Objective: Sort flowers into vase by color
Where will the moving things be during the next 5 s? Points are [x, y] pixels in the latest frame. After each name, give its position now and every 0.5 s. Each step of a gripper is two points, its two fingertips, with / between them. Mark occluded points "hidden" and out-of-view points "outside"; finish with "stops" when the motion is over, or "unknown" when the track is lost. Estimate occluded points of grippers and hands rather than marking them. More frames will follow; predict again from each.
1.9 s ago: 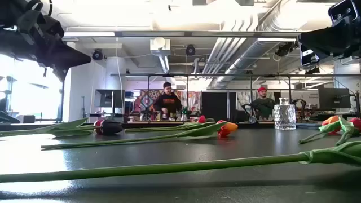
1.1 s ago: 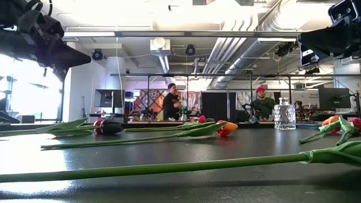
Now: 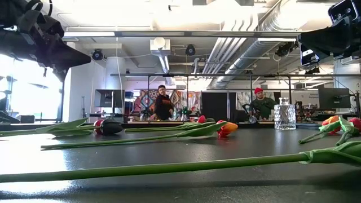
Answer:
orange tulip with green stem: [78, 126] [78, 126] [78, 126] [78, 126] [78, 126] [78, 126] [78, 126] [88, 115] [104, 96] [120, 77] [160, 41]
left gripper: [90, 60]/[90, 58] [93, 58]/[93, 55] [95, 55]/[95, 53] [101, 50]/[102, 44] [106, 63]/[111, 58] [98, 98]/[109, 97] [86, 118]/[98, 117] [94, 112]/[103, 111] [113, 91]/[119, 90] [132, 70]/[135, 69] [169, 28]/[170, 25]
right gripper: [298, 39]/[298, 37] [298, 25]/[298, 22] [298, 10]/[298, 7] [304, 2]/[305, 0] [293, 18]/[294, 17] [278, 33]/[278, 30] [263, 41]/[264, 36] [249, 43]/[249, 35] [235, 39]/[234, 30] [221, 35]/[219, 26] [185, 28]/[178, 12]

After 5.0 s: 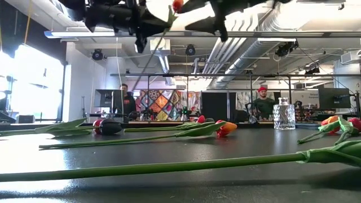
orange tulip with green stem: [160, 41] [164, 43] [168, 46] [208, 48] [258, 41] [280, 48] [282, 58] [280, 72] [282, 71] stops
left gripper: [169, 28]/[170, 25] [175, 26]/[176, 23] [178, 27]/[180, 23] [173, 47]/[174, 35] [173, 48]/[175, 38] [171, 51]/[175, 40] [170, 53]/[174, 42] [169, 56]/[173, 46] [165, 63]/[169, 54] [166, 86]/[172, 79] [169, 113]/[177, 109]
right gripper: [185, 28]/[178, 12] [179, 22]/[176, 14] [175, 19]/[175, 16] [206, 28]/[208, 24] [258, 20]/[260, 19] [278, 30]/[280, 29] [279, 37]/[281, 37] [274, 57]/[284, 56] [272, 28]/[284, 29] outside outside

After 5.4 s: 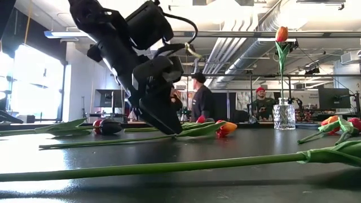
orange tulip with green stem: [152, 137] [161, 136] [173, 122] [193, 69] hidden hidden hidden hidden [267, 20] [285, 26] [300, 33]
left gripper: [172, 135]/[180, 133] [175, 136]/[180, 134] [181, 123]/[184, 122] [200, 64]/[203, 61] [198, 32]/[200, 31] [196, 0]/[197, 0] [197, 0]/[199, 0] [200, 0]/[201, 0] [198, 18]/[201, 8] [197, 26]/[199, 15] [195, 29]/[198, 19]
right gripper: outside outside outside outside outside outside outside outside [267, 8]/[269, 7] [283, 11]/[285, 10] [295, 17]/[298, 16]

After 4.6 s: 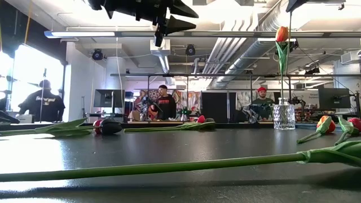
orange tulip with green stem: [290, 27] [303, 35] [301, 34] [298, 33] [296, 34] [293, 42] [291, 49] [287, 54] [282, 55] [277, 56] [274, 58]
left gripper: [196, 27]/[199, 16] [195, 29]/[198, 20] [195, 30]/[198, 21] [194, 31]/[198, 21] [194, 32]/[197, 22] [193, 34]/[197, 24] [193, 35]/[197, 25] [193, 35]/[197, 26] [192, 36]/[196, 27] [192, 37]/[196, 29] [191, 39]/[195, 31]
right gripper: [287, 11]/[289, 11] [297, 18]/[300, 17] [295, 21]/[298, 20] [293, 24]/[296, 23] [291, 28]/[294, 27] [289, 36]/[292, 35] [287, 43]/[290, 42] [285, 46]/[287, 46] [280, 44]/[283, 44] [275, 42]/[278, 42] [271, 41]/[275, 41]

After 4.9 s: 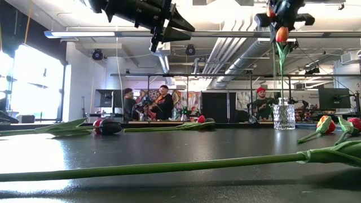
orange tulip with green stem: [274, 56] [274, 63] [275, 70] [276, 77] stops
left gripper: [191, 38]/[195, 30] [188, 44]/[193, 35] [185, 49]/[191, 41] [182, 55]/[188, 46] [173, 66]/[179, 58] [164, 77]/[170, 70] [148, 96]/[156, 91] [214, 86]/[221, 76] [256, 93]/[266, 84] [287, 102]/[303, 94] [263, 104]/[278, 99]
right gripper: [272, 41]/[275, 41] [270, 43]/[278, 43] [268, 45]/[281, 46] [266, 48]/[284, 49] outside outside outside outside outside outside [310, 8]/[320, 16]

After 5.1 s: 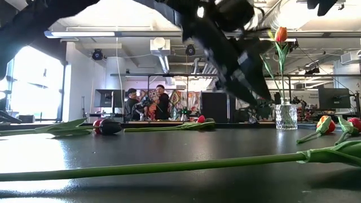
orange tulip with pale green leaf: [320, 129] [320, 129] [320, 129] [320, 129] [320, 129] [320, 129] [320, 129] [320, 129] [320, 129] [317, 129] [299, 110]
left gripper: [257, 104]/[270, 99] [237, 36]/[244, 24] [211, 42]/[215, 34] [205, 44]/[209, 36] [206, 43]/[210, 36] [207, 42]/[211, 35] [208, 42]/[212, 35] [207, 43]/[211, 35] [207, 43]/[211, 36] [208, 42]/[212, 35] [208, 45]/[213, 38]
right gripper: [310, 8]/[320, 16] [344, 21]/[360, 21] [315, 80]/[334, 83] [329, 114]/[353, 114] [330, 122]/[353, 122] [325, 122]/[347, 121] [317, 121]/[337, 121] [313, 128]/[332, 128] [314, 134]/[331, 134] [314, 135]/[322, 134] [293, 113]/[298, 111]

